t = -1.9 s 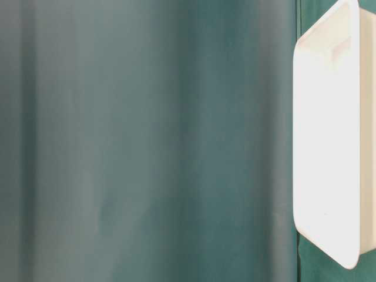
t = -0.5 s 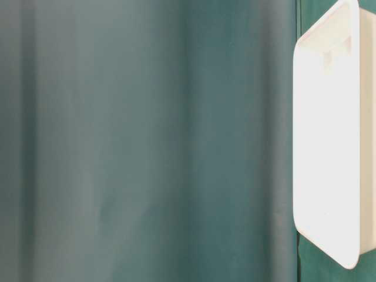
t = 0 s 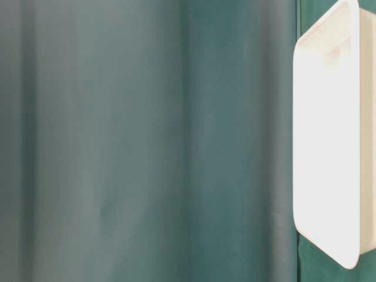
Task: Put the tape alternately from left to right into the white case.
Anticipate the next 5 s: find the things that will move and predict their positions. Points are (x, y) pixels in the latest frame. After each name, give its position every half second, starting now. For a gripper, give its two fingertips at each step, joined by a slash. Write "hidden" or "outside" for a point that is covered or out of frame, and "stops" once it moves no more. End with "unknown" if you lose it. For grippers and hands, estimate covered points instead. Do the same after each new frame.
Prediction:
robot's right gripper: outside outside/(220, 22) (252, 19)/(242, 39) (269, 26)/(257, 44) (294, 42)/(277, 56) (298, 43)/(280, 58) (294, 51)/(278, 62) (339, 95)/(311, 104) outside/(350, 147) outside outside

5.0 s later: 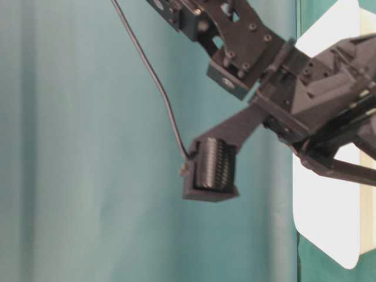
white tape roll: hidden hidden hidden hidden hidden (349, 202) (327, 199) (305, 196) (302, 195) (326, 195) (332, 196)
robot's right gripper: outside outside outside outside outside (362, 208)/(356, 206) (304, 201)/(301, 199) (299, 206)/(295, 203) (302, 204)/(298, 201) (316, 209)/(293, 192) (316, 198)/(293, 183)

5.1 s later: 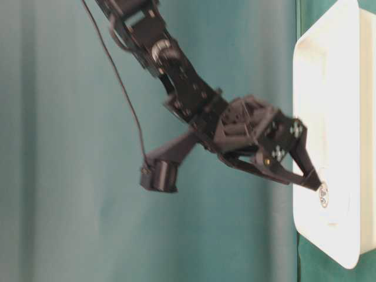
robot's right gripper: (314, 194)/(290, 182) (325, 169)/(293, 169) (363, 130)/(322, 144) outside/(340, 129) outside/(339, 131) stops

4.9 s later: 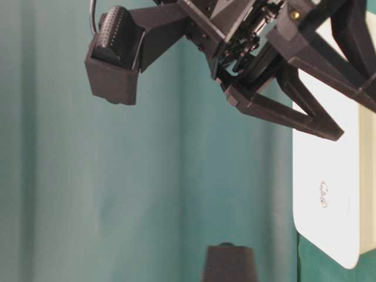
black tape roll: hidden hidden (364, 261) (324, 196) (322, 155) (321, 151) (321, 146) (338, 134) (342, 131) stops
robot's left gripper: outside outside (349, 256)/(360, 265) (301, 182)/(310, 185) (303, 140)/(312, 139) (302, 136)/(310, 135) (301, 137)/(310, 135) (290, 139)/(320, 134) (285, 147)/(316, 145) (274, 179)/(306, 188) (295, 232)/(332, 260)
robot's right gripper: outside/(337, 133) outside/(340, 130) outside/(340, 130) outside/(340, 131) outside/(344, 128) stops

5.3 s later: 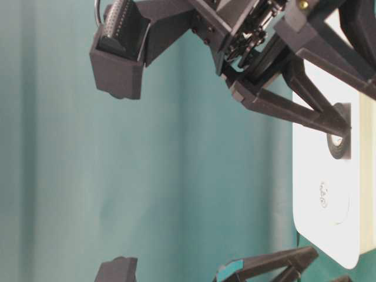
robot's right gripper: outside/(344, 128) outside/(348, 125) outside/(363, 103) outside outside outside outside outside outside outside outside

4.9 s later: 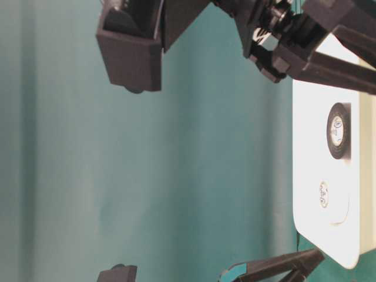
teal tape roll: hidden hidden hidden (310, 69) (305, 79) (304, 82) (324, 82) (331, 79) stops
robot's left gripper: (312, 251)/outside (312, 251)/outside (312, 251)/outside (320, 249)/outside (319, 248)/outside (319, 248)/outside (319, 248)/outside (319, 248)/outside (318, 248)/outside (317, 246)/outside (314, 234)/(357, 272)
robot's right gripper: outside (357, 82)/(352, 83) (314, 79)/(312, 78) (298, 70)/(296, 69) (297, 83)/(295, 81) (296, 84)/(295, 82) (302, 90)/(290, 77) (303, 92)/(289, 75) (309, 76)/(291, 67) (334, 33)/(307, 47) (344, 19)/(314, 40)

